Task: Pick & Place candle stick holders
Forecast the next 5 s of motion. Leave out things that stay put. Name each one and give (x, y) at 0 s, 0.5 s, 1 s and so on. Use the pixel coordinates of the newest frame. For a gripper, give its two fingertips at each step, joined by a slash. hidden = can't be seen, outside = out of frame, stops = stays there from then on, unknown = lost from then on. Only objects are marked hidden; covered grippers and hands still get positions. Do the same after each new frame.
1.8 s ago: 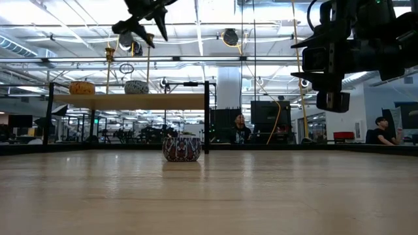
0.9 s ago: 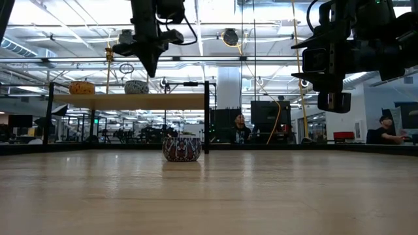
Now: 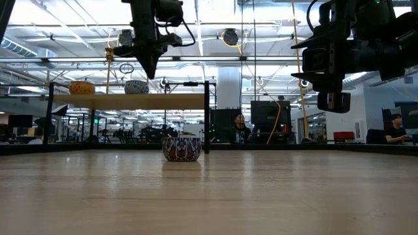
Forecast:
robot's left gripper: (151, 80)/(151, 80) (150, 87)/(150, 87) (158, 82)/(158, 82) (164, 23)/(164, 23) (129, 8)/(129, 8) outside outside (145, 53)/(145, 53) (150, 69)/(150, 69) (140, 75)/(140, 75) (146, 76)/(146, 76)
robot's right gripper: (289, 53)/(290, 78) (289, 54)/(290, 78) (287, 55)/(288, 79) (287, 54)/(289, 79) (277, 46)/(277, 69) (270, 45)/(270, 64) (270, 46)/(270, 65) (272, 35)/(270, 55) (273, 29)/(271, 50) stops

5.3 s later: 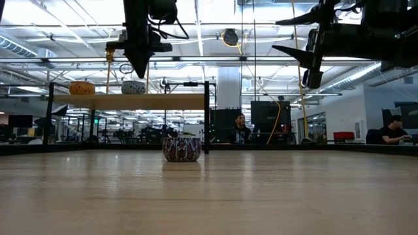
robot's left gripper: (142, 79)/(142, 79) (139, 80)/(139, 80) (139, 80)/(139, 80) (141, 80)/(141, 80) (142, 84)/(142, 84) (141, 87)/(141, 87) (139, 87)/(139, 87) (137, 88)/(137, 88) (154, 86)/(154, 86) (193, 49)/(193, 49) outside

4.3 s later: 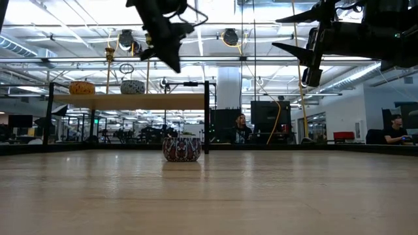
robot's left gripper: (180, 71)/(180, 71) outside outside outside outside outside outside outside outside outside outside
robot's right gripper: (274, 26)/(271, 47) (275, 24)/(271, 45) (278, 11)/(272, 32) outside outside outside outside outside outside outside outside

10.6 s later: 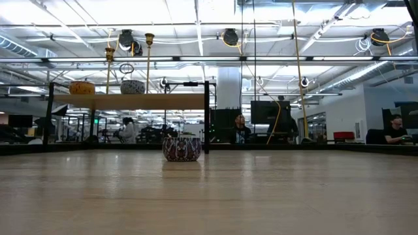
gold candlestick holder: hidden hidden hidden hidden hidden hidden hidden hidden (178, 21) (180, 39) (194, 56)
robot's left gripper: outside outside outside outside outside outside outside outside outside (185, 29)/(185, 28) (199, 52)/(200, 52)

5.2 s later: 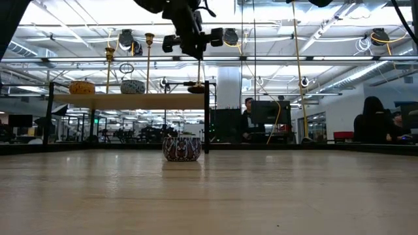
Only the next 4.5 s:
gold candlestick holder: (199, 63) (195, 65) (192, 67) (190, 68) stops
robot's left gripper: (202, 56)/(203, 56) (196, 58)/(197, 58) (191, 68)/(192, 68) (192, 67)/(193, 67) (191, 69)/(192, 69) (191, 70)/(192, 70) (190, 71)/(191, 71) stops

